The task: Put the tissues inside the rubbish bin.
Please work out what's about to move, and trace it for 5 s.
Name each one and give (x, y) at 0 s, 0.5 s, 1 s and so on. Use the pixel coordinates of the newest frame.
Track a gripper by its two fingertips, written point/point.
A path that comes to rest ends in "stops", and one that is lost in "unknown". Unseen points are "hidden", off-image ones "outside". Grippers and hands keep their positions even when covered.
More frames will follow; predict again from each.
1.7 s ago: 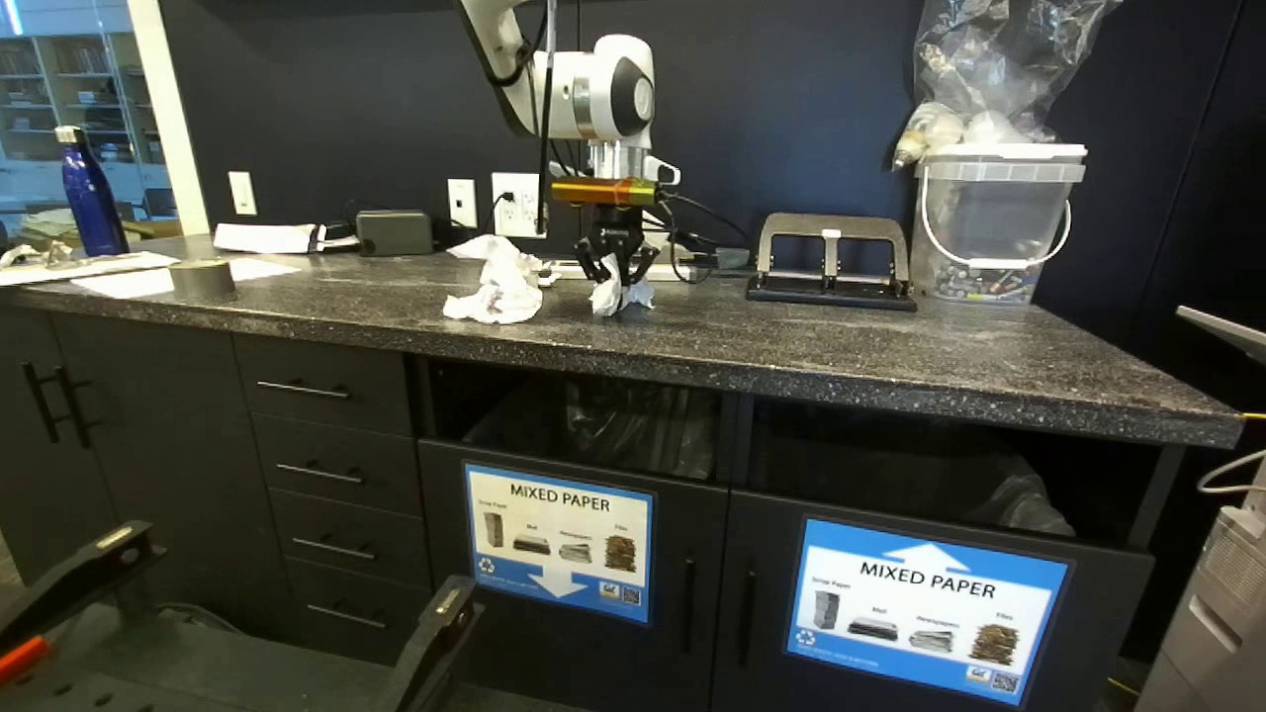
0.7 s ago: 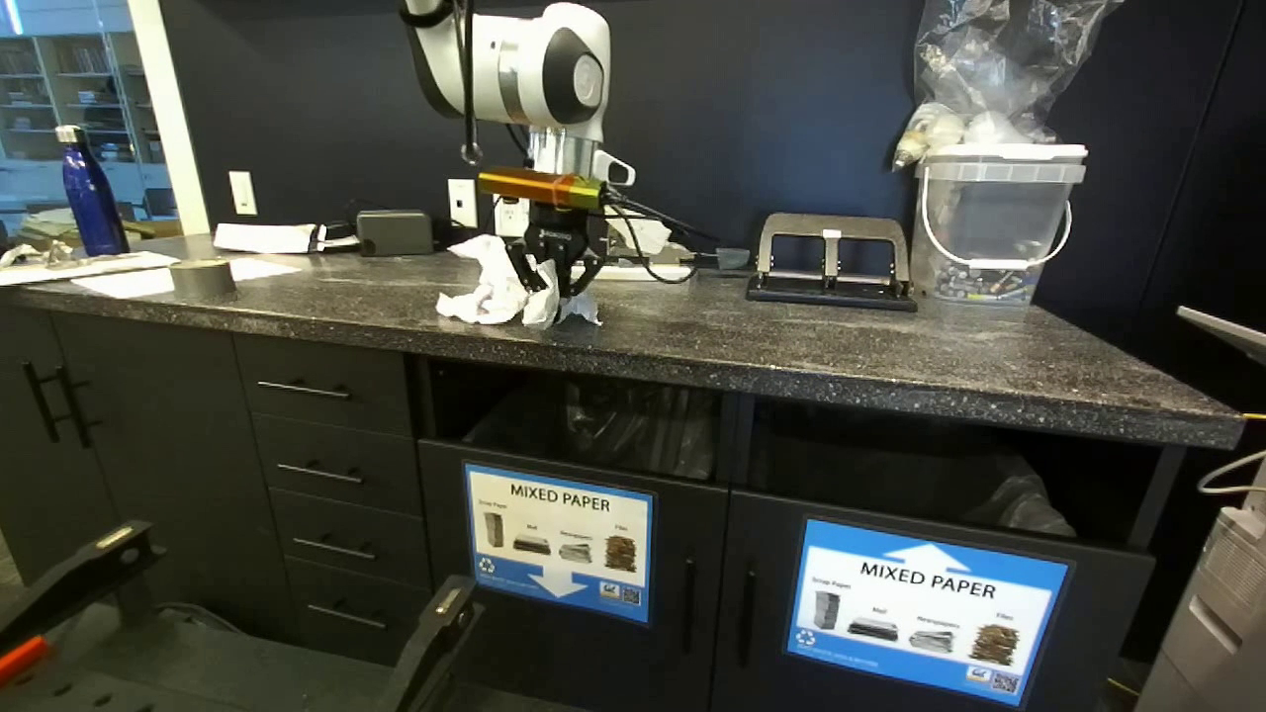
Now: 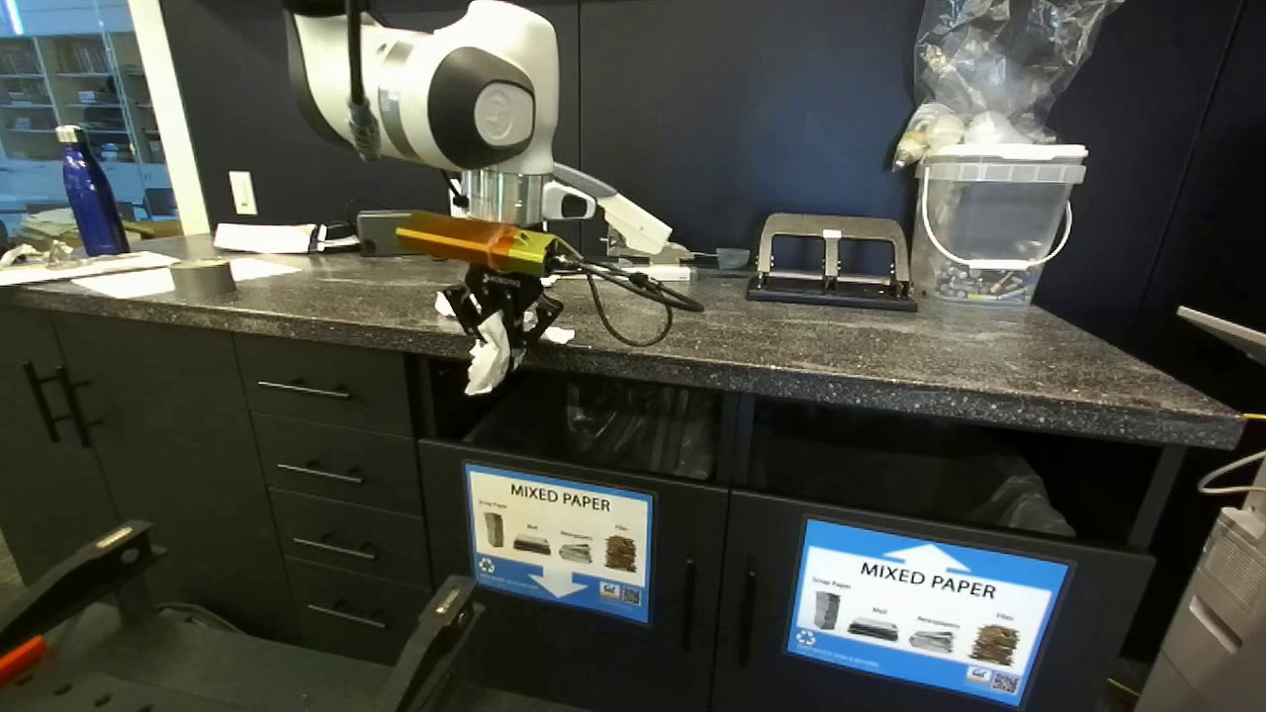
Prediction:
crumpled white tissue: (500, 350) (505, 397) (509, 444) (512, 489) hidden hidden (570, 463) (573, 461) hidden hidden hidden
gripper: (508, 370)/(497, 368) (515, 398)/(503, 396) (502, 425)/(491, 425) (512, 450)/(501, 450) (529, 450)/(519, 449) (555, 437)/(546, 436) (577, 439)/(569, 438) (573, 434)/(567, 433) (583, 419)/(577, 417) (582, 417)/(576, 416) (591, 426)/(557, 418)

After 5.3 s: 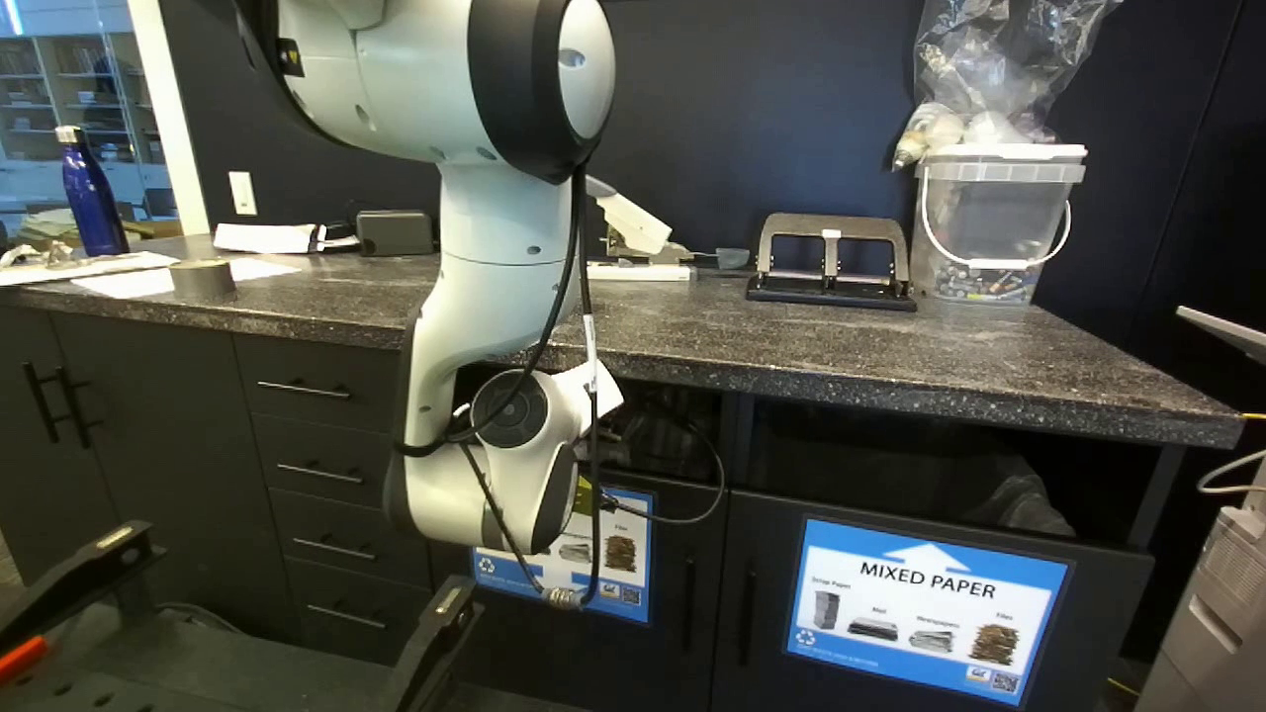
gripper: (597, 428)/(549, 417) (595, 433)/(542, 421) (571, 417)/(515, 408) (527, 427)/(466, 414) (434, 406)/(363, 388) (469, 285)/(396, 268) (547, 214)/(480, 202) (543, 265)/(481, 252) (528, 291)/(467, 278) (517, 311)/(463, 301) (514, 315)/(495, 313)

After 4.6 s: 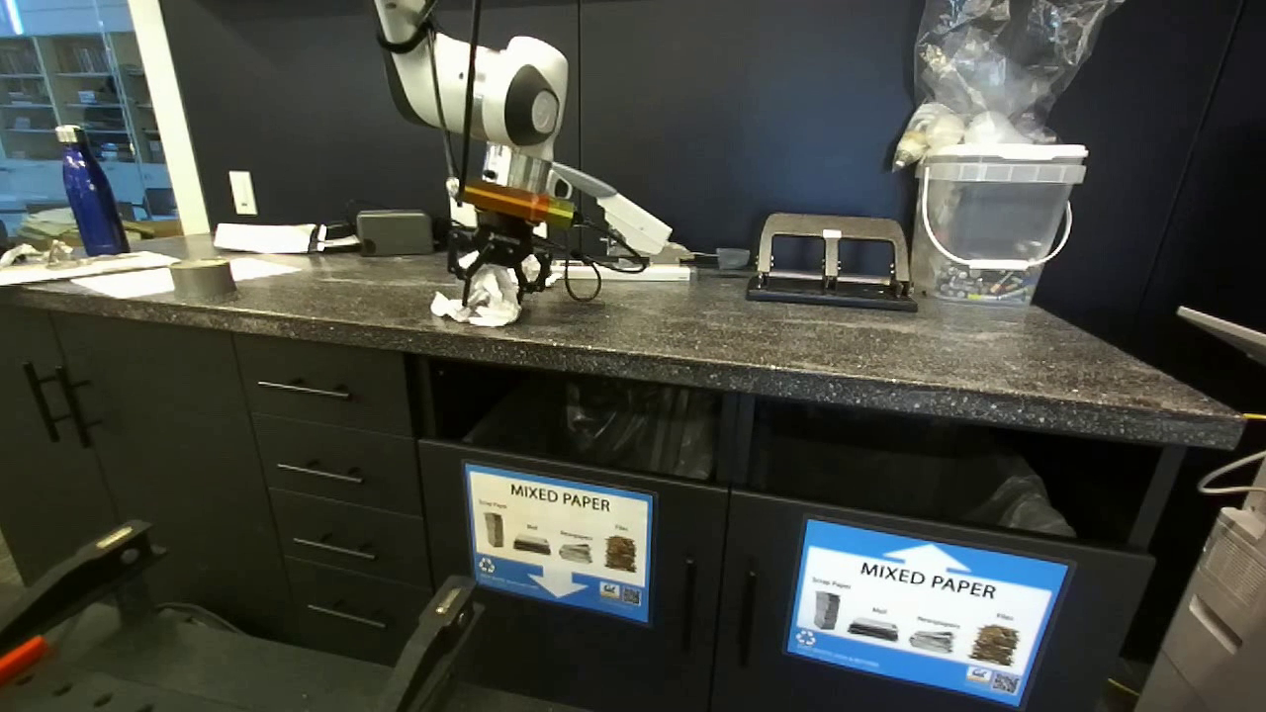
large crumpled white tissue: (483, 291) (486, 294) (490, 298) (485, 314) (461, 356) (470, 403) (491, 474) (504, 536) hidden hidden hidden
gripper: (515, 313)/(469, 305) (512, 316)/(499, 314) (507, 316)/(502, 316) (494, 326)/(488, 325) (469, 368)/(461, 367) (480, 410)/(472, 409) (502, 482)/(494, 480) (527, 535)/(519, 532) (559, 493)/(551, 492) (570, 447)/(564, 446) (594, 441)/(590, 441)

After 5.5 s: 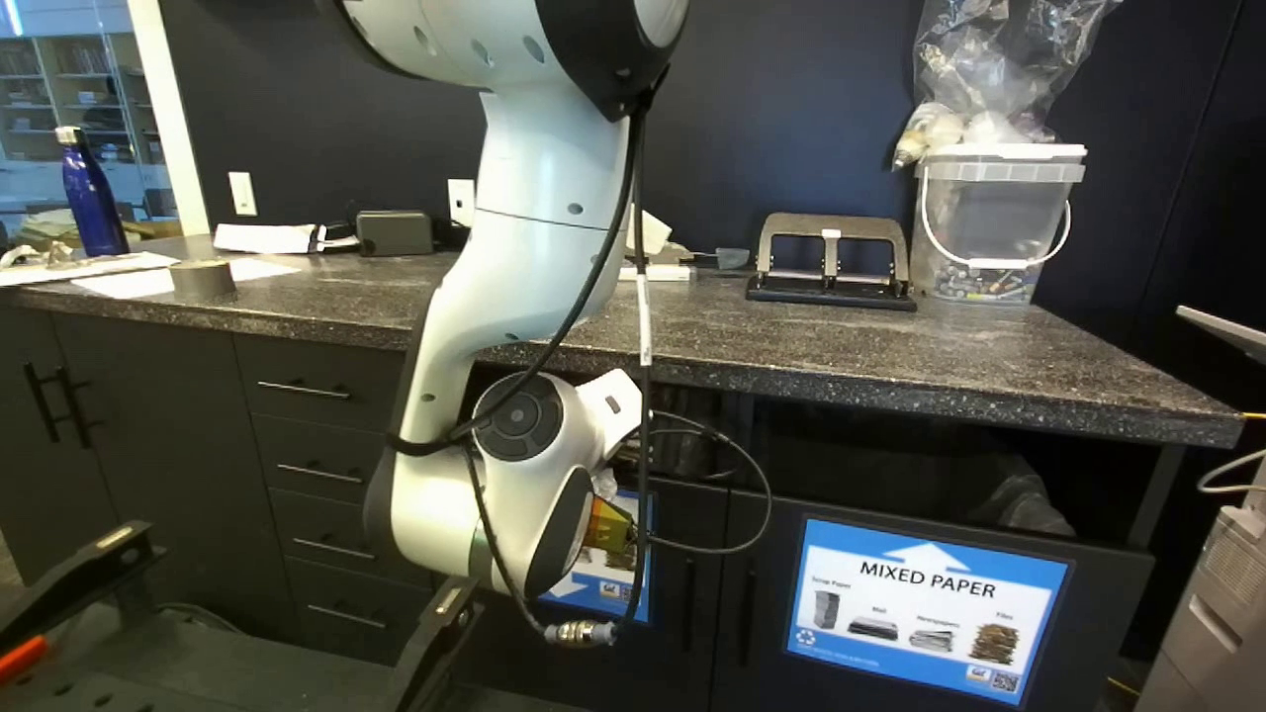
gripper: (601, 453)/(597, 453) (604, 444)/(599, 443) (603, 440)/(599, 439) (597, 411)/(592, 410) (602, 420)/(569, 414) (610, 422)/(554, 412) (598, 426)/(541, 414) (552, 447)/(491, 430) (479, 390)/(411, 375) (444, 294)/(372, 284) (531, 272)/(468, 270)

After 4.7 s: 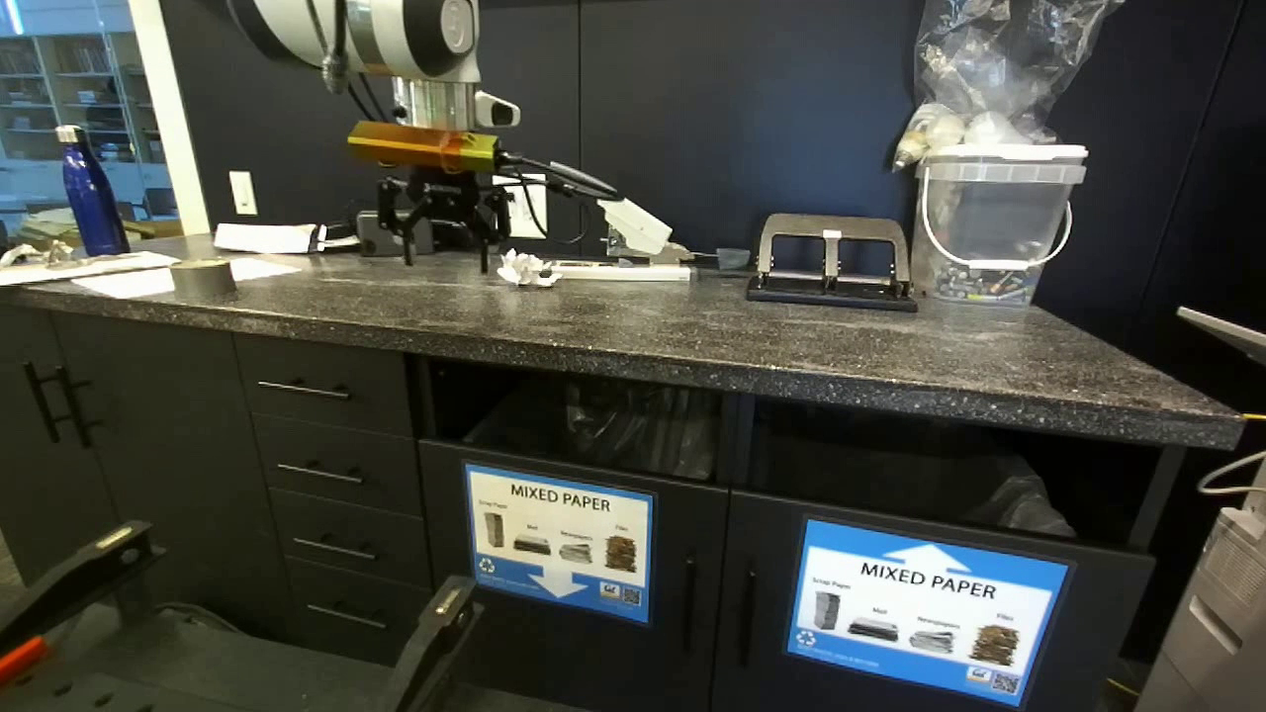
small crumpled white tissue: (526, 269) (526, 269) (526, 269) (529, 269) (529, 269) (528, 269) (526, 269) (530, 274) (517, 284) (497, 295) (486, 310)
gripper: (485, 268)/(416, 263) (550, 280)/(492, 280) (556, 277)/(505, 279) (555, 267)/(509, 272) (552, 267)/(507, 274) (541, 272)/(512, 277) (532, 279)/(525, 281) (542, 284)/(537, 285) (519, 294)/(513, 294) (497, 305)/(491, 304) (483, 318)/(477, 318)

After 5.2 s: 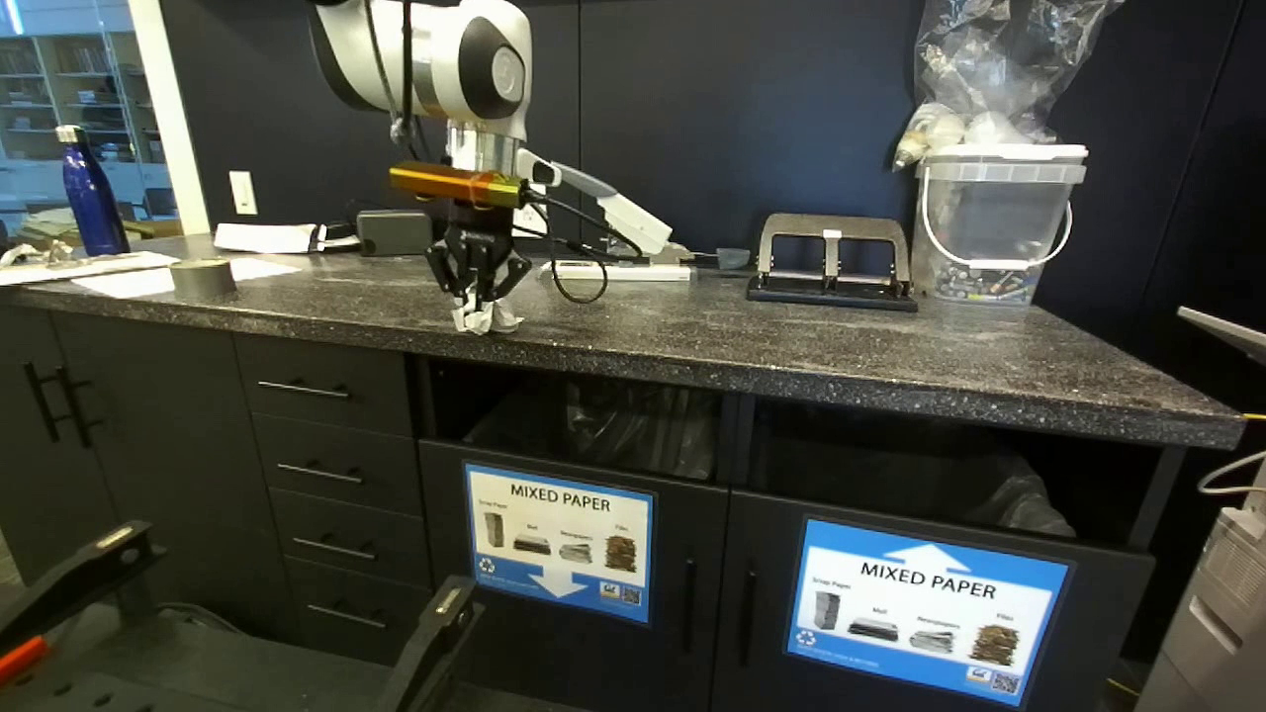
small crumpled white tissue: (483, 316) (493, 367) (522, 439) (539, 469) (522, 449) hidden hidden hidden hidden hidden hidden
gripper: (480, 327)/(473, 326) (473, 377)/(466, 375) (506, 450)/(498, 448) (525, 484)/(517, 483) (511, 462)/(504, 462) (538, 458)/(532, 458) (566, 435)/(560, 435) (577, 433)/(571, 433) (594, 431)/(564, 429) (609, 435)/(552, 431) (594, 448)/(534, 442)

